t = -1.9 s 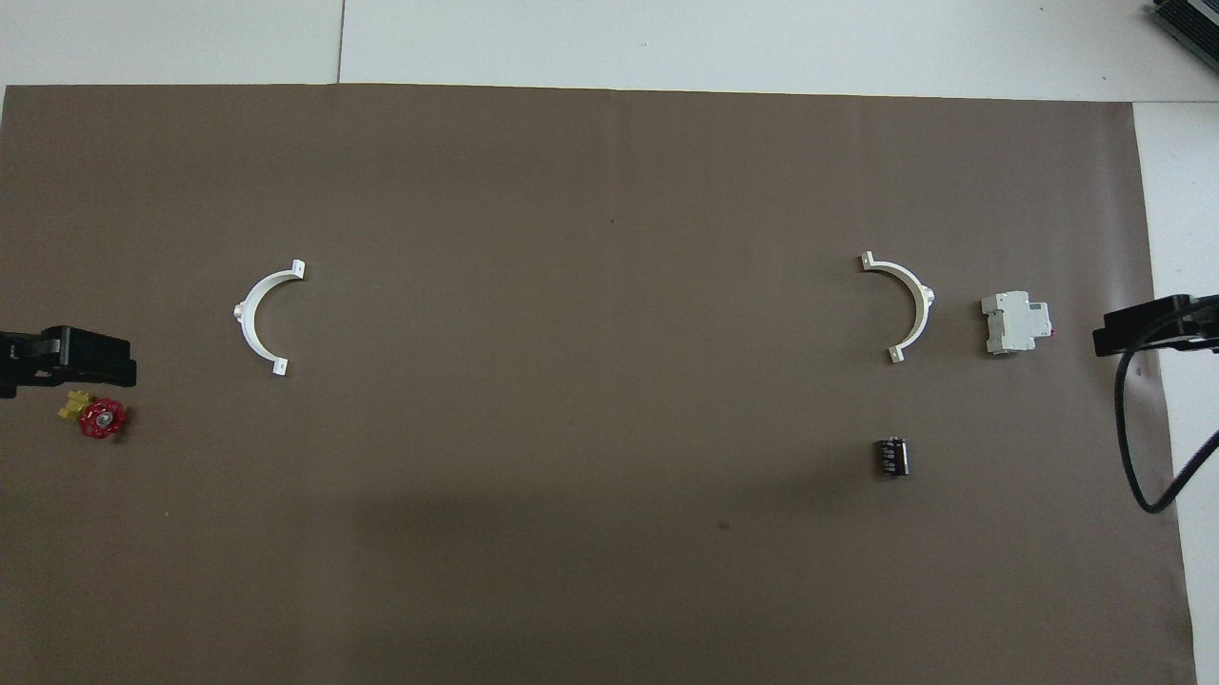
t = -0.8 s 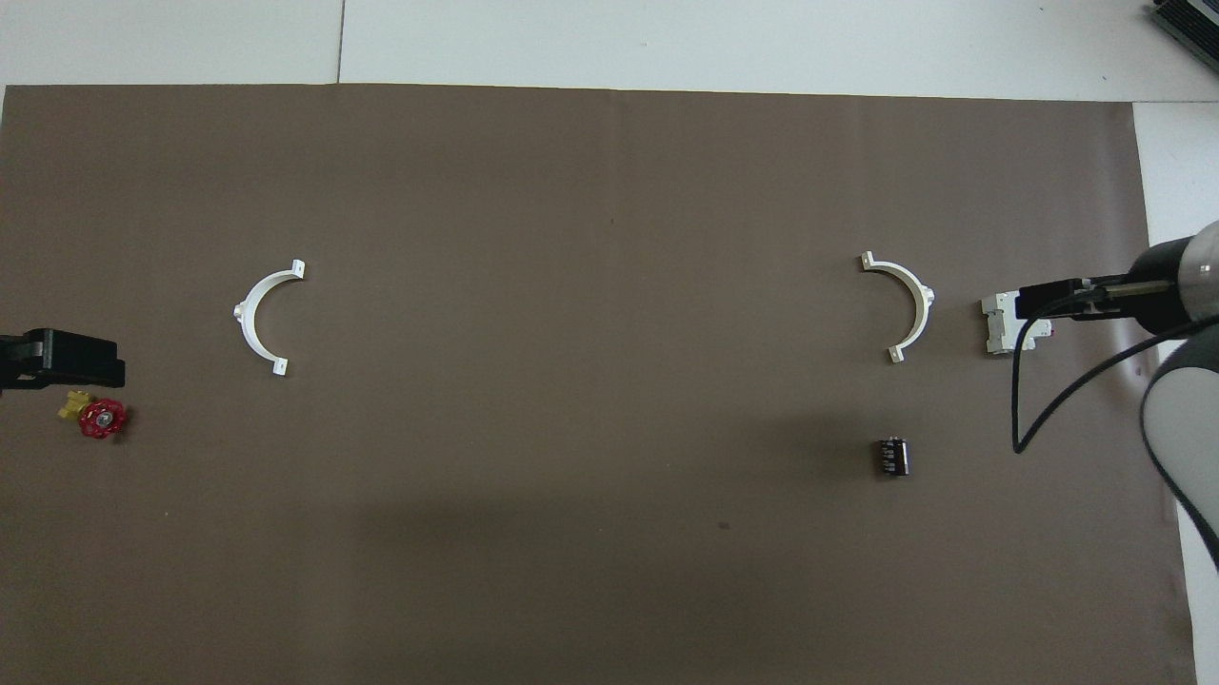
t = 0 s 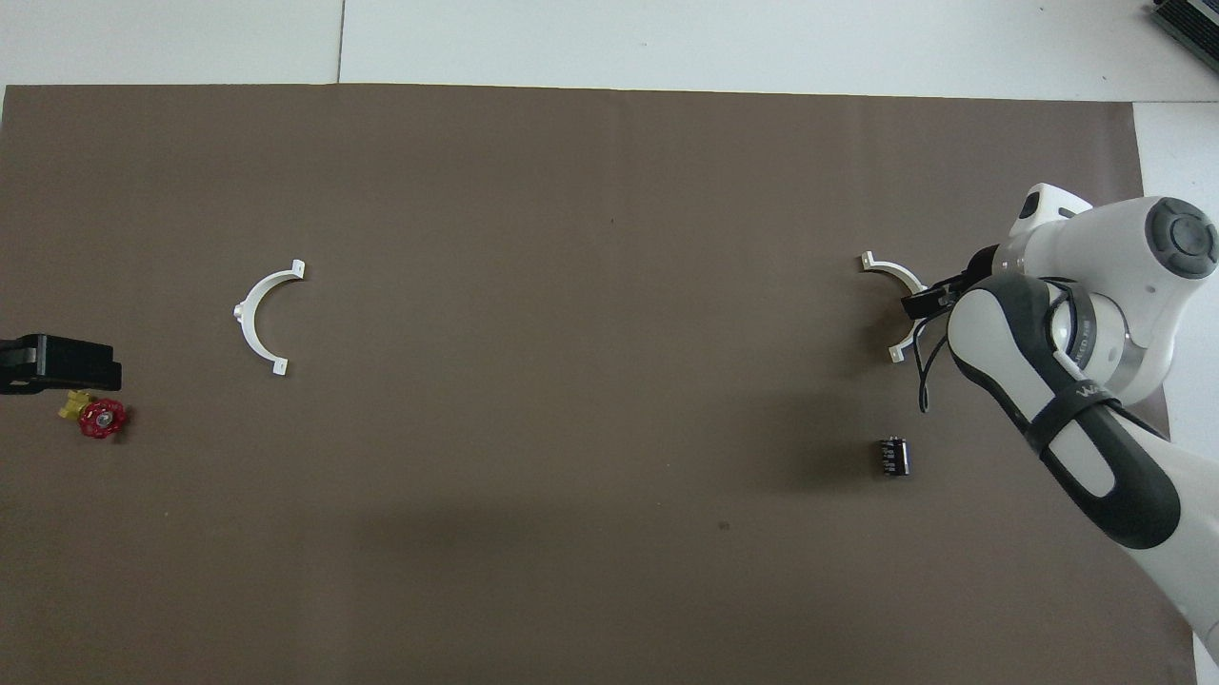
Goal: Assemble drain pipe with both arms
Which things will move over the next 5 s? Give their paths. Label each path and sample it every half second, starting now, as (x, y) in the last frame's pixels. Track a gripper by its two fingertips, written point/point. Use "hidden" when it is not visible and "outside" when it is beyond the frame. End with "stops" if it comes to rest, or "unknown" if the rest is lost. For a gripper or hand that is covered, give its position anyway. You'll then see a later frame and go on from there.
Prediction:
white half-ring pipe clamp: (899, 306) (900, 308) (902, 310) (886, 302) (771, 300) (661, 344) (622, 366) (609, 373) stops
robot's right gripper: (966, 275)/(910, 301) (959, 282)/(907, 308) (936, 291)/(920, 299) (924, 283)/(911, 288) (804, 298)/(789, 298) (692, 349)/(676, 347) (652, 370)/(636, 368) (633, 377)/(619, 376) (634, 379)/(620, 377) (637, 380)/(622, 379) (655, 373)/(597, 366)

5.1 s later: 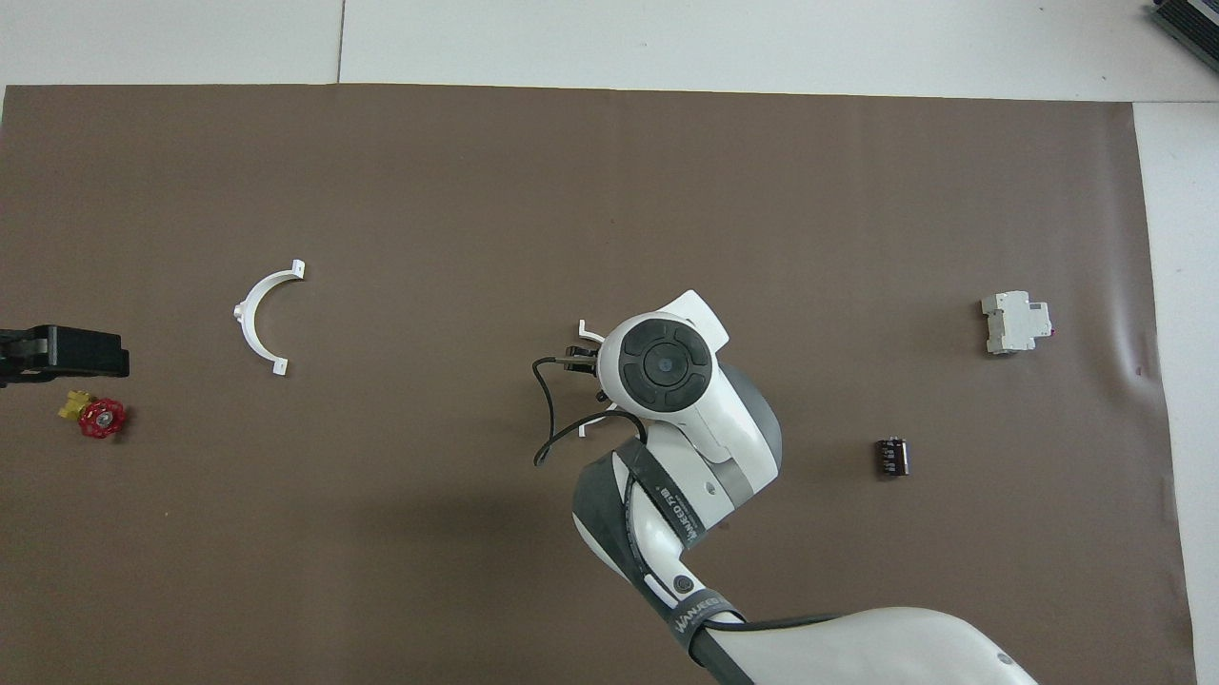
white half-ring pipe clamp: (269, 318) (269, 318) (269, 318) (269, 318) (269, 318) (269, 318) (269, 318) (269, 318) (270, 318) (280, 314) (315, 297)
robot's left gripper: (110, 358)/outside (177, 331)/(81, 344) (239, 316)/(160, 328) (241, 312)/(167, 326) (286, 317)/(223, 336) (285, 313)/(222, 332) (285, 312)/(222, 331) (280, 307)/(217, 326) (280, 307)/(219, 326) (268, 312)/(247, 319) (278, 302)/(273, 303)
robot's right gripper: (660, 368)/(594, 360) (823, 312)/(741, 303) (1064, 314)/(971, 311) (1206, 337)/(1100, 339) outside/(1113, 327) (1203, 323)/(1096, 326) stops

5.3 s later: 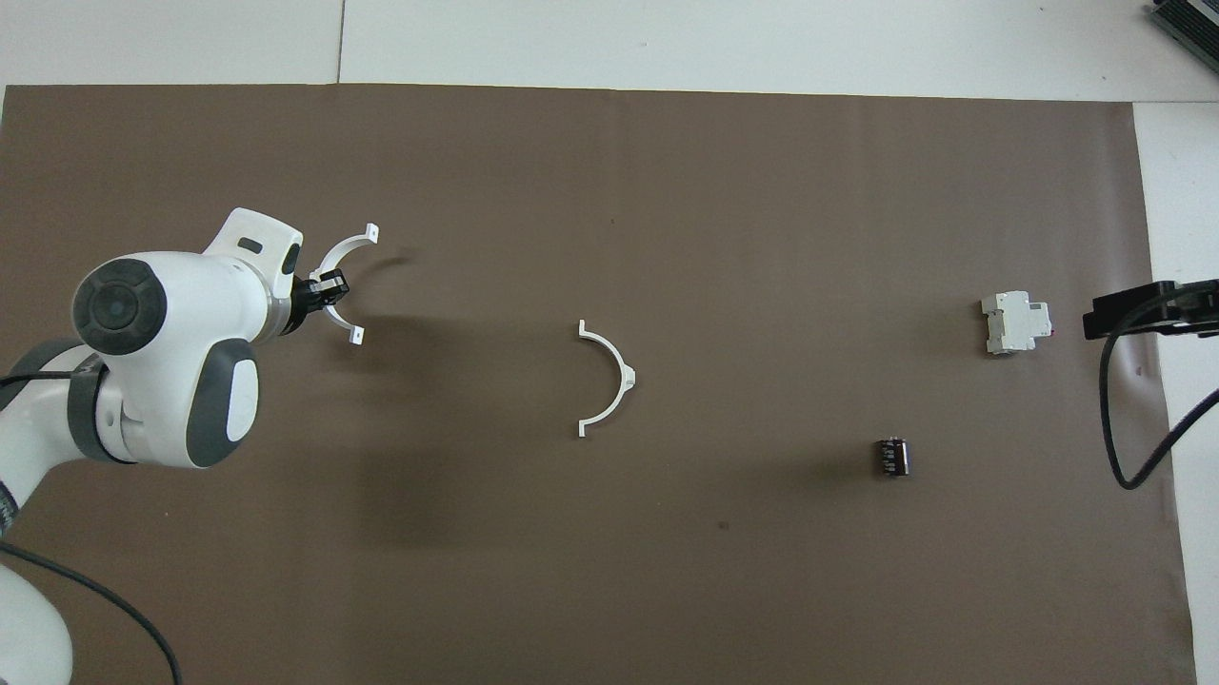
white half-ring pipe clamp: (343, 284) (460, 319) (506, 358) (523, 370) (526, 367) (531, 369) (534, 370) (542, 378) stops
robot's left gripper: (322, 292)/(317, 295) (450, 336)/(445, 338) (498, 378)/(493, 381) (514, 386)/(509, 389) (517, 382)/(513, 385) (523, 384)/(519, 387) stops

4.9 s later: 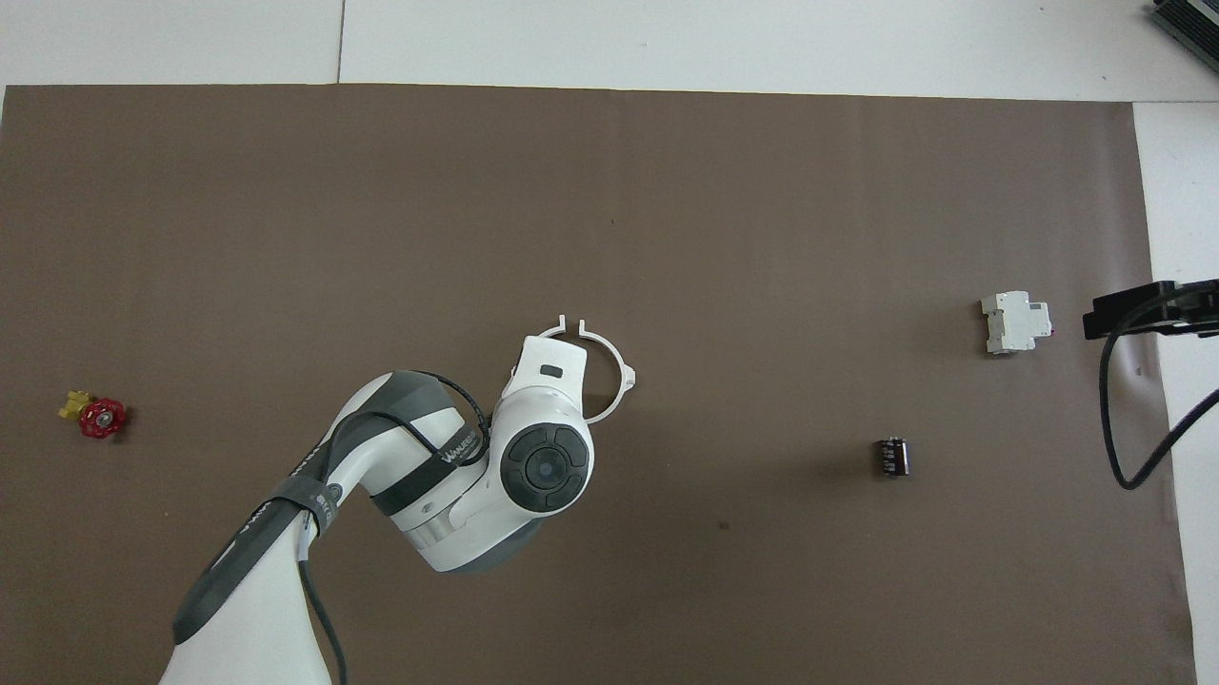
robot's left gripper: (529, 386)/(524, 389) (532, 386)/(528, 388) (537, 389)/(533, 391) (538, 390)/(534, 392) (542, 392)/(537, 394) (562, 382)/(518, 407) (565, 378)/(507, 411) (445, 344)/(371, 380) (195, 351)/(93, 375) (129, 357)/(27, 379) (104, 332)/outside

